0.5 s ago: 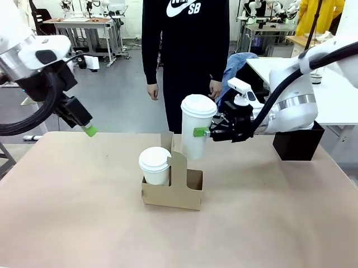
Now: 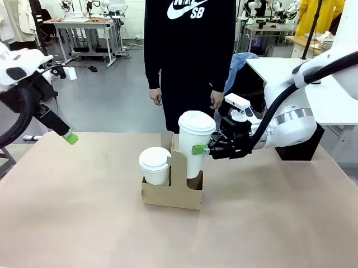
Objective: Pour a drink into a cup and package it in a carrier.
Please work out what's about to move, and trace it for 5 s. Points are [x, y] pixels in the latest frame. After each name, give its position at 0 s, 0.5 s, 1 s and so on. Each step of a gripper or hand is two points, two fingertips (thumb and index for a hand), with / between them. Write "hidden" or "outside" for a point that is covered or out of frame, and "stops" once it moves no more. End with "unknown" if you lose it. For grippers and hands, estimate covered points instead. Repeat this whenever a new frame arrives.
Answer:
white lidded paper cup: [195, 143] [195, 153] [195, 162] [194, 171] [193, 177] stops
hand on the left: [160, 102]/[158, 106] [154, 114]/[152, 118] [148, 126]/[145, 130] [143, 134]/[139, 138] [141, 136]/[138, 140] [150, 136]/[146, 140] [158, 135]/[154, 139] [160, 134]/[157, 138] [163, 133]/[159, 137] [166, 129]/[162, 133] [181, 108]/[176, 113]
hand on the right: [212, 103]/[211, 108] [213, 111]/[211, 116] [213, 119]/[212, 124] [214, 125]/[213, 130] [215, 130]/[215, 135] [219, 132]/[219, 136] [223, 133]/[225, 136] [225, 132]/[226, 135] stops
robot's left gripper: [76, 143]/[64, 131] [69, 149]/[60, 137] stops
robot's right gripper: [180, 136]/[190, 148] [180, 145]/[190, 158] [180, 156]/[190, 169] [180, 165]/[190, 178] [179, 171]/[190, 187] [186, 168]/[196, 184] [211, 168]/[220, 184] [254, 161]/[255, 173] [263, 154]/[260, 162] stops

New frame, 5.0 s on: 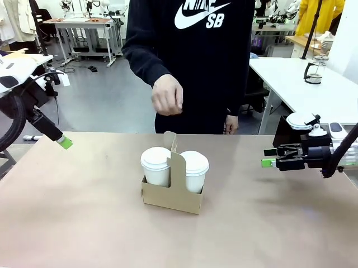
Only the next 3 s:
white lidded paper cup: [192, 178] [193, 161] [193, 144] [220, 114] [256, 85] [304, 73] [329, 72]
white lidded paper cup: [158, 171] [161, 158] [164, 144] [206, 115] [260, 86] [297, 74] [312, 73]
brown cardboard cup carrier: [172, 185] [175, 169] [178, 153] [212, 122] [256, 91] [300, 78] [321, 76]
hand on the left: [181, 108]/[176, 113] [181, 112]/[177, 117] [182, 116]/[178, 120] [219, 91]/[215, 95] [266, 65]/[262, 68] [312, 52]/[309, 56] [335, 52]/[337, 55]
hand on the right: [227, 131]/[229, 135] [223, 122]/[223, 126] [218, 112]/[218, 117] outside outside outside outside

